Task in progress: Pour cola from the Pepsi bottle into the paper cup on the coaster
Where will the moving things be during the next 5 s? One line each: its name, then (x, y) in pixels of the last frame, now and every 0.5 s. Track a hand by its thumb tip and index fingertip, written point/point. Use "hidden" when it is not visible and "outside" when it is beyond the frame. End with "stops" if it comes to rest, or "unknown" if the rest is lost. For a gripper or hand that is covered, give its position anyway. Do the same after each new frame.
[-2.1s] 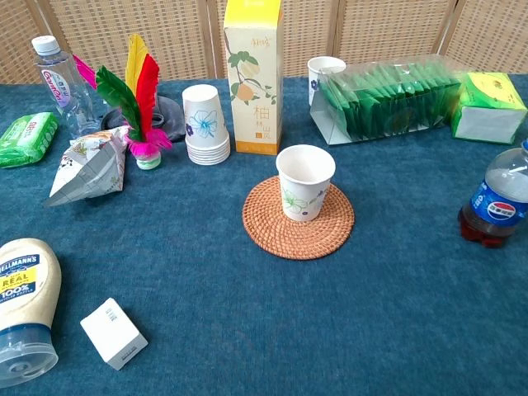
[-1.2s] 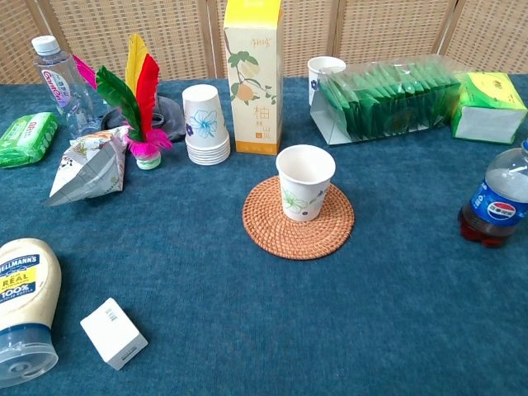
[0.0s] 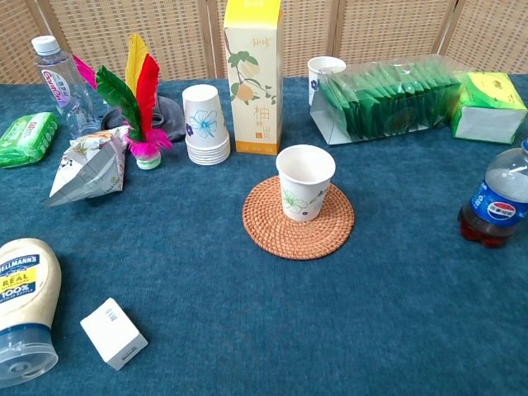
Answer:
Pepsi bottle: (502, 195) (502, 195) (502, 195) (502, 195) (503, 194) (504, 192) (508, 193) (494, 167) (457, 135) (413, 137) (401, 125)
silver robot hand: outside outside (519, 214)/(509, 135) (502, 210)/(496, 132) (493, 207)/(492, 133) (493, 194)/(492, 131) (498, 190)/(487, 151) (481, 171)/(467, 134) (436, 151)/(417, 110) (392, 159)/(371, 120) (382, 149)/(364, 111)

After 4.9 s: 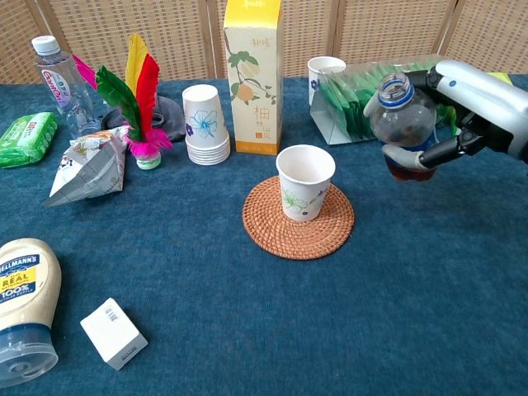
Pepsi bottle: (404, 126) (389, 120) (381, 123) (377, 121) (370, 126) (365, 128) (365, 129) (362, 130) (362, 130) (364, 128) (373, 131)
silver robot hand: (384, 149)/(365, 112) (370, 149)/(356, 107) (365, 151)/(347, 104) (362, 146)/(342, 100) (359, 150)/(336, 108) (357, 151)/(332, 112) (357, 151)/(332, 113) (356, 151)/(328, 118) (356, 152)/(326, 122) (357, 150)/(328, 120) (365, 153)/(341, 115)

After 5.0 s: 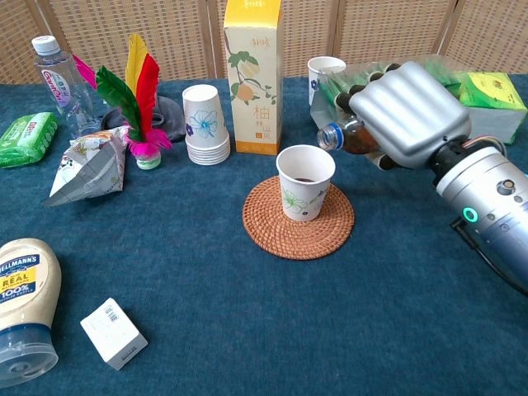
Pepsi bottle: (373, 131) (400, 111) (470, 88) (519, 101) hidden hidden hidden (526, 196) stops
silver robot hand: (365, 153)/(341, 115) (383, 135)/(371, 91) (442, 105)/(445, 64) (496, 104)/(495, 71) outside outside outside outside outside outside outside

